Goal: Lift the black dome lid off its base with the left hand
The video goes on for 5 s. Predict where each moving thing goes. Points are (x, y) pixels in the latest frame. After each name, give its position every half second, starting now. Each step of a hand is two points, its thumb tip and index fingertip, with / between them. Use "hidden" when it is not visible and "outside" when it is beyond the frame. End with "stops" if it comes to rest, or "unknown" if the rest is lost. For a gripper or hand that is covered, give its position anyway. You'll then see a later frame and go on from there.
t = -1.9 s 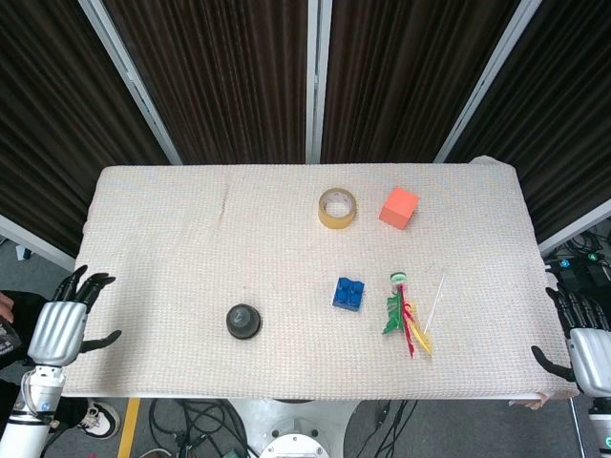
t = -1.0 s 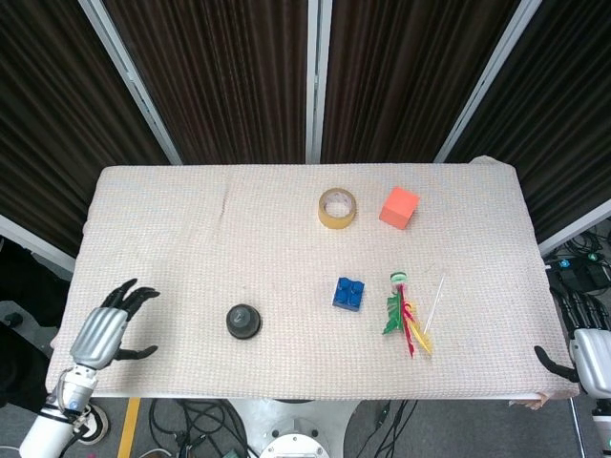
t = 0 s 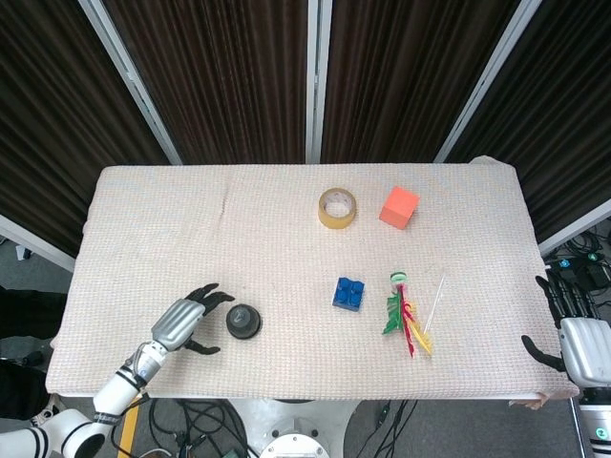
black dome lid: (243, 320) (243, 320) (243, 320) (243, 320) (243, 320) (243, 321) (243, 316) (242, 304) (249, 268) (250, 250) (248, 251)
black round base: (244, 323) (244, 323) (244, 323) (244, 323) (244, 323) (244, 323) (244, 319) (243, 306) (251, 271) (252, 254) (250, 255)
left robot hand: (220, 349)/(234, 299) (230, 346)/(245, 296) (236, 344)/(251, 295) (239, 343)/(254, 296) (241, 343)/(256, 296) (244, 343)/(257, 298) (244, 337)/(255, 298) (243, 325)/(254, 289) (251, 291)/(262, 253) (252, 274)/(263, 235) (251, 275)/(260, 237)
right robot hand: (523, 337)/(537, 277) (522, 338)/(535, 278) (523, 338)/(535, 279) (525, 338)/(538, 279) (526, 338)/(539, 279) (529, 338)/(541, 279) (530, 338)/(543, 279) (534, 337)/(551, 275) stops

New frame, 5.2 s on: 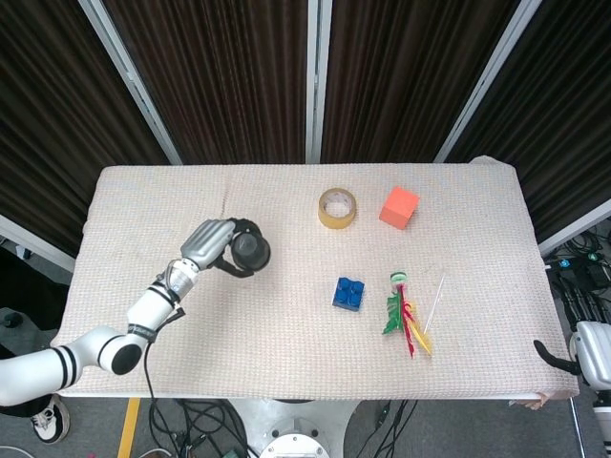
black dome lid: (250, 249) (249, 253) (268, 237) (255, 235) (278, 263) (268, 254) (249, 238) (221, 209) (227, 210) (268, 269) (240, 255)
black round base: (252, 253) (251, 257) (268, 239) (256, 239) (279, 266) (269, 257) (251, 242) (223, 213) (230, 214) (270, 273) (242, 258)
left robot hand: (253, 273)/(262, 235) (251, 275)/(260, 239) (267, 257)/(278, 220) (257, 257)/(265, 221) (277, 285)/(289, 248) (267, 276)/(277, 239) (251, 260)/(258, 223) (227, 231)/(228, 194) (234, 232)/(234, 195) (270, 291)/(280, 255) (243, 275)/(248, 240)

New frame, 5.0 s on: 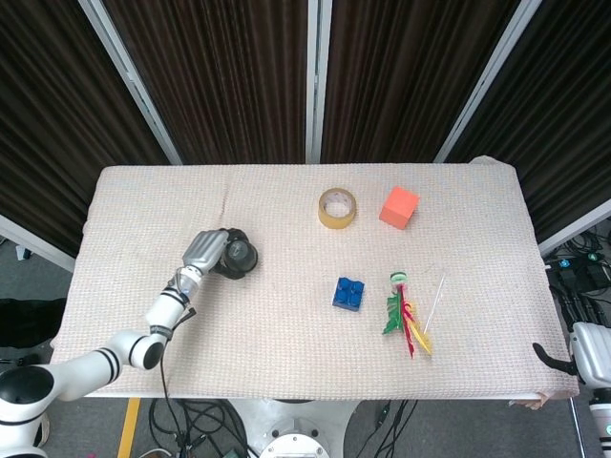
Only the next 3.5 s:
black dome lid: (240, 255) (235, 263) (235, 263) (235, 263) (234, 258) (220, 239) (191, 233) (192, 236)
left robot hand: (243, 275)/(248, 240) (239, 282)/(244, 248) (235, 282)/(245, 239) (232, 280)/(245, 237) (233, 275)/(243, 235) (220, 257)/(226, 215) (187, 249)/(193, 206) (185, 245)/(190, 191)

